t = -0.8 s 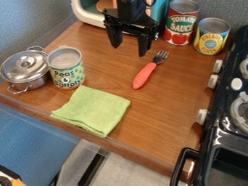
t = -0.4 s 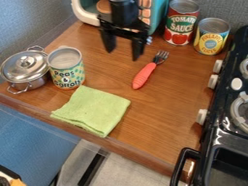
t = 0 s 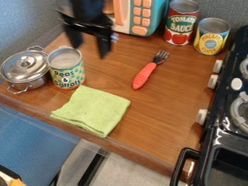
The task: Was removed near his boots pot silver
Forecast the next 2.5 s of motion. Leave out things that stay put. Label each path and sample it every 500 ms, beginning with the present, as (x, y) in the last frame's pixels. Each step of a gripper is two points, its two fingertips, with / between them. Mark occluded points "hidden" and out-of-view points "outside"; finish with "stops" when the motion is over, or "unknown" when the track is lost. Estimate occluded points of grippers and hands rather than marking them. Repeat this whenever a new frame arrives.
peas and carrots can: (66, 68) (66, 68) (72, 65) (85, 56) (99, 48) (109, 41)
black robot gripper: (76, 48)/(102, 58) (49, 72)/(73, 82) (40, 82)/(62, 91) (57, 71)/(79, 80) (74, 60)/(96, 69) (88, 52)/(110, 59)

